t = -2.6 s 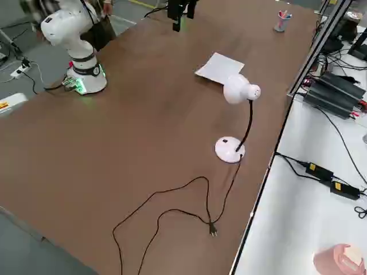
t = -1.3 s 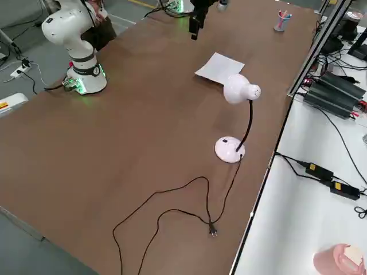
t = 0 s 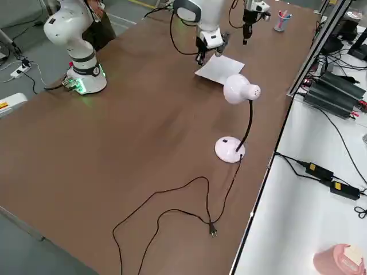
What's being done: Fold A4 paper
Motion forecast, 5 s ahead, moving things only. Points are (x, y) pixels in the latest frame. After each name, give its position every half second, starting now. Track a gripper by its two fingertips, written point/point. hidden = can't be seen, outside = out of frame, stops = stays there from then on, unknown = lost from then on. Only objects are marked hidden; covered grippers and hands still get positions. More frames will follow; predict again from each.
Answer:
left gripper: (200, 65)/(203, 58) (203, 73)/(205, 67) (203, 78)/(205, 72) (202, 81)/(205, 75) (202, 81)/(205, 77) (203, 82)/(205, 78) (203, 82)/(205, 79) (204, 81)/(206, 78) (206, 77)/(208, 75) (208, 73)/(209, 71) (209, 69)/(211, 67)
right gripper: (244, 45)/(248, 38) (244, 52)/(248, 46) (242, 59)/(245, 54) (240, 64)/(242, 61) stops

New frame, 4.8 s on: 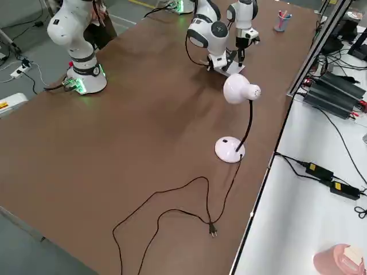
left gripper: (209, 70)/(210, 69) (209, 67)/(211, 65) (210, 63)/(212, 61) (209, 64)/(210, 62) (207, 66)/(209, 64) (207, 67)/(208, 66) (211, 68)/(212, 66) (215, 70)/(216, 68) (221, 72)/(222, 70) (223, 74)/(224, 72) (226, 75)/(227, 73)
right gripper: (240, 66)/(241, 64) (240, 66)/(241, 64) (240, 66)/(241, 64) (243, 63)/(245, 61) (247, 59)/(249, 57) (253, 53)/(255, 52) (266, 42)/(268, 40) (276, 34)/(277, 33) (279, 32)/(281, 30) (280, 21)/(282, 20) (280, 11)/(282, 10)

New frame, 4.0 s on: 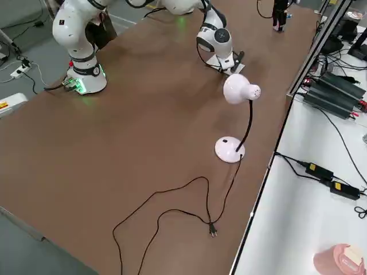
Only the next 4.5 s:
left gripper: (221, 72)/(222, 70) (223, 74)/(224, 72) (226, 75)/(227, 73) (228, 75)/(230, 73) (232, 69)/(233, 67) (235, 64)/(237, 61) (221, 56)/(225, 50) (196, 47)/(203, 36) (181, 44)/(192, 29) (177, 44)/(189, 29)
right gripper: (279, 32)/(281, 30) (280, 21)/(282, 20) (280, 11)/(282, 10) (281, 3)/(283, 2) outside outside outside outside outside outside

